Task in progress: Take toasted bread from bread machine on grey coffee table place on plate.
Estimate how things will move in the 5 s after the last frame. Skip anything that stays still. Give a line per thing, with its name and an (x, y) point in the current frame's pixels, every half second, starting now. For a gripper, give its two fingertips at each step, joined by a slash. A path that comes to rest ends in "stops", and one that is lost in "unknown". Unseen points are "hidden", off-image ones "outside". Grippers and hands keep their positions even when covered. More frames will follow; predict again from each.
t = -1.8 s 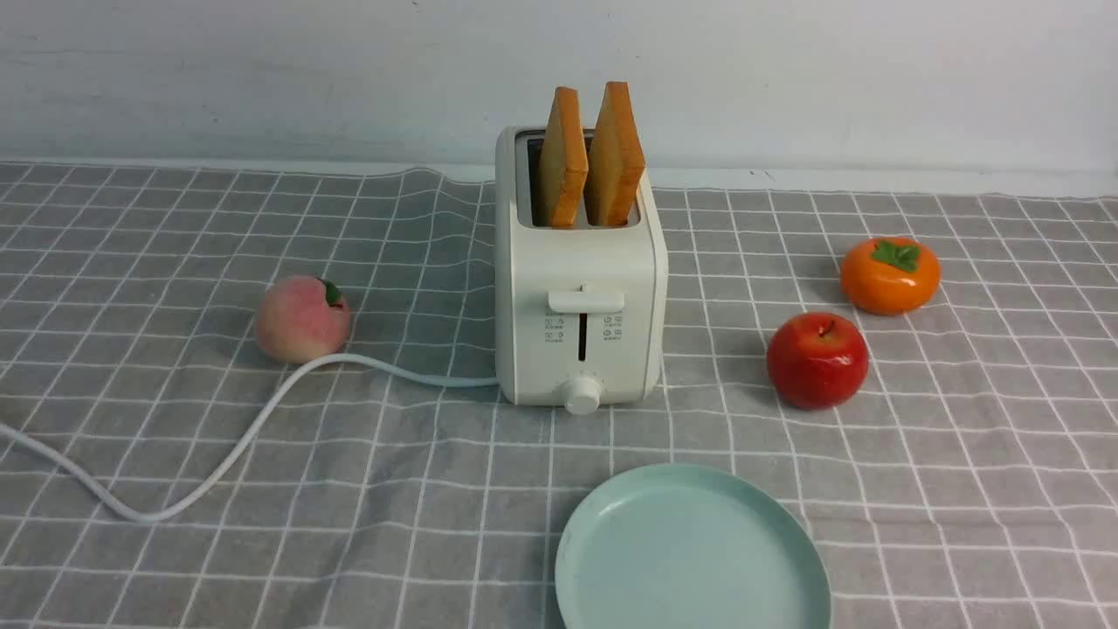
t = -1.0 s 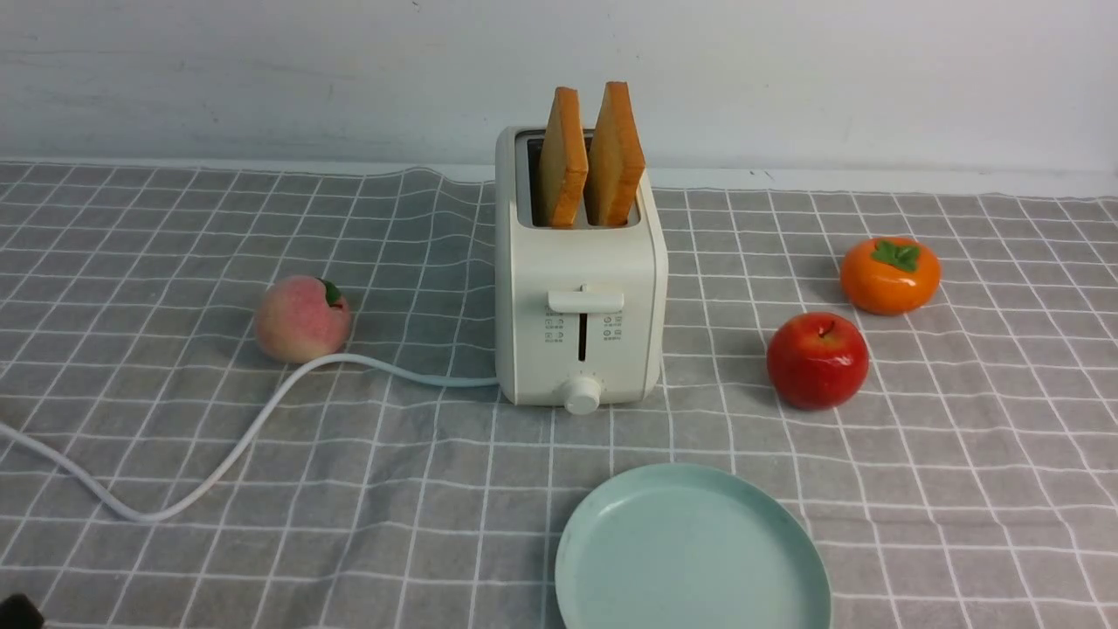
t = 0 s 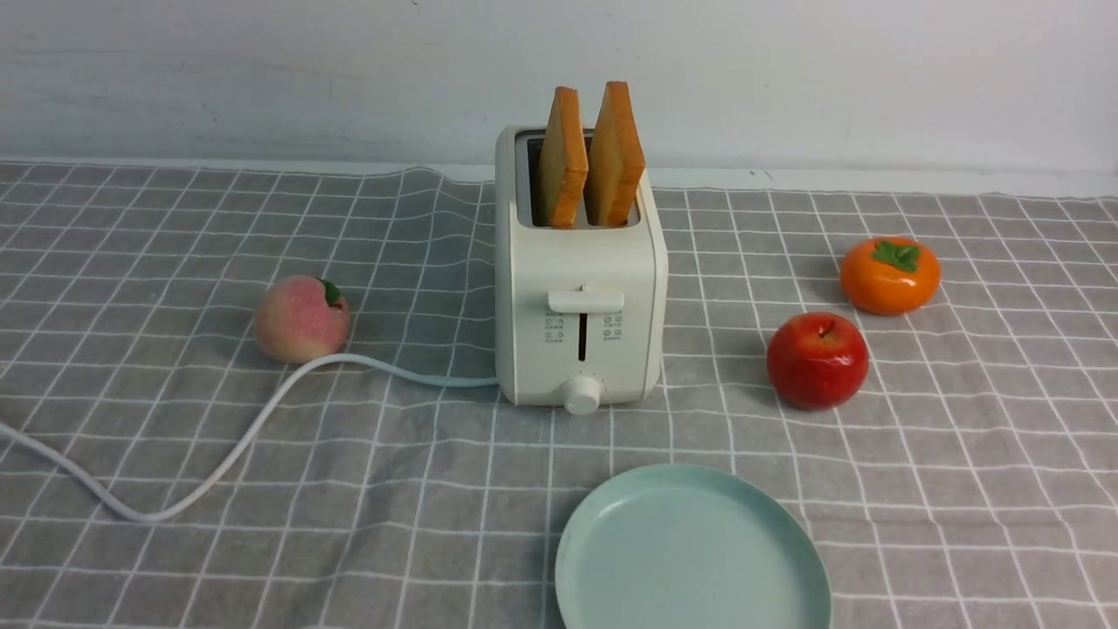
toast slice: (613, 162) (613, 162) (613, 162) (613, 162) (618, 135) (624, 101) (750, 269) (763, 452) (663, 541) (698, 567) (699, 568)
robot's left gripper: outside outside (133, 442)/(177, 436) (183, 384)/(228, 395) (187, 396)/(231, 407) (187, 396)/(231, 407) (187, 397)/(231, 408) (201, 399)/(244, 409) (211, 392)/(253, 400) (261, 300)/(321, 294) (452, 313)/(529, 313)
robot's right gripper: outside outside (979, 305)/(1016, 310) (669, 115)/(724, 118) (617, 158)/(669, 162) (640, 125)/(651, 126) outside (744, 466)/(753, 466) (703, 511)/(730, 506) (787, 376)/(835, 358) (800, 325)/(824, 314)

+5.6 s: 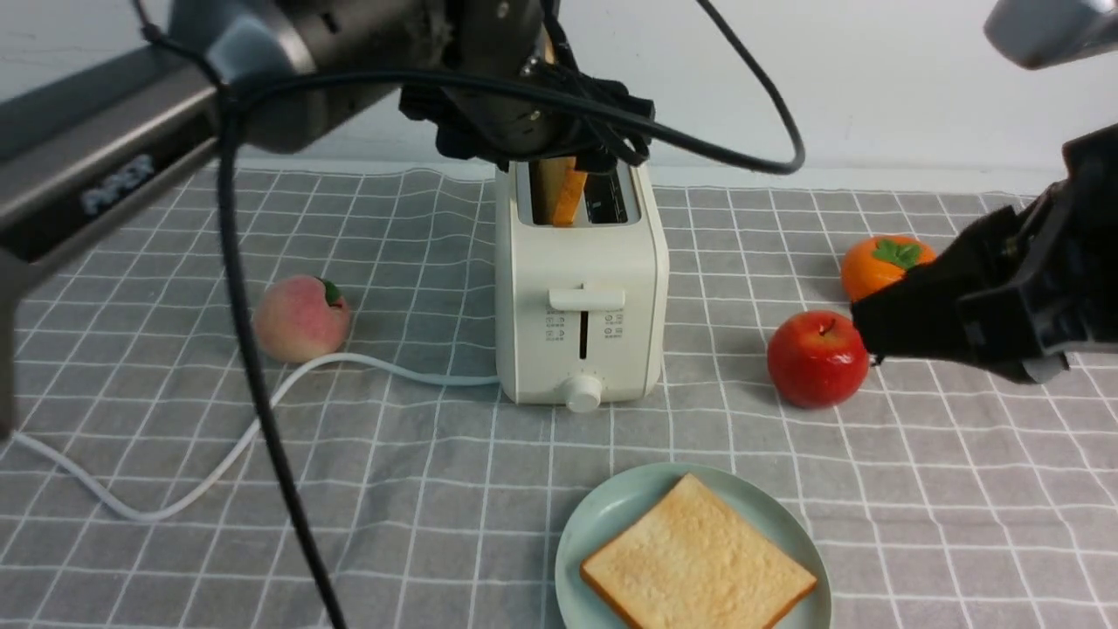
toast slice: (562, 164) (562, 164) (548, 136) (508, 136) (536, 270) (698, 499) (714, 536) (691, 544) (668, 552) stops
robot's left gripper: (512, 147)/(597, 155) (531, 159)/(608, 173) (558, 159)/(589, 163) outside (562, 331)/(577, 336) (706, 484)/(718, 485) (628, 479)/(673, 484) (425, 365)/(517, 382) (257, 429)/(257, 429) outside outside
robot's right gripper: (862, 324)/(910, 296) (872, 372)/(918, 340) (872, 373)/(918, 340) (873, 372)/(919, 339) (863, 358)/(911, 327) (836, 372)/(882, 343) (840, 386)/(886, 357) (907, 359)/(935, 344) (1084, 407)/(1084, 407) outside outside

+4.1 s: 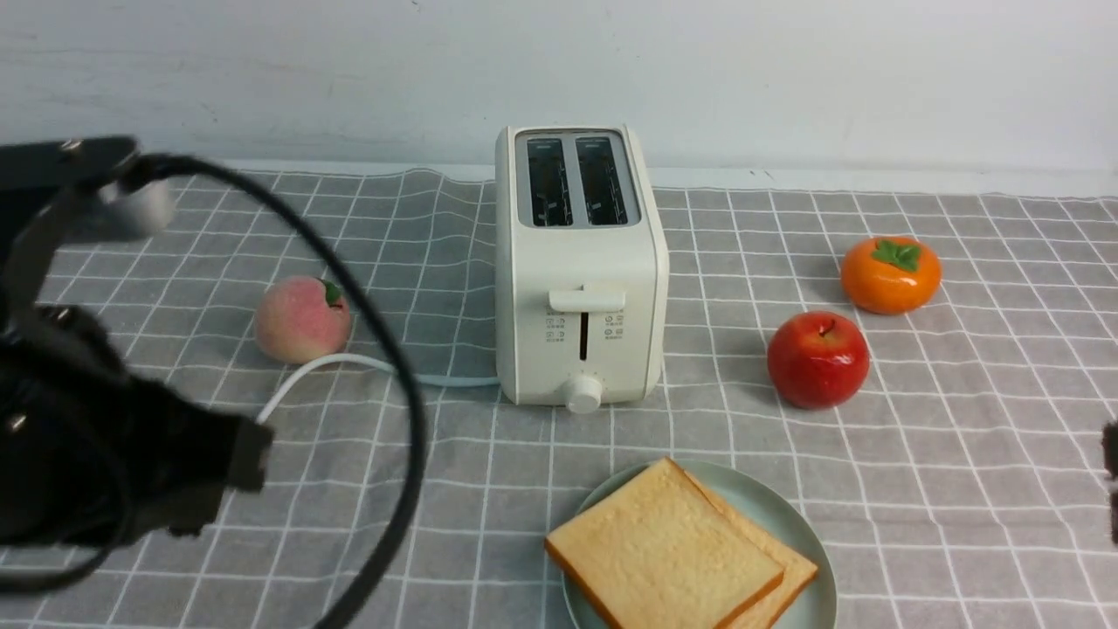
robot's left gripper: (204, 488)/(204, 488) outside outside outside outside outside outside stops
robot's right gripper: (1114, 446)/(1114, 446) outside outside outside outside outside outside outside outside outside outside

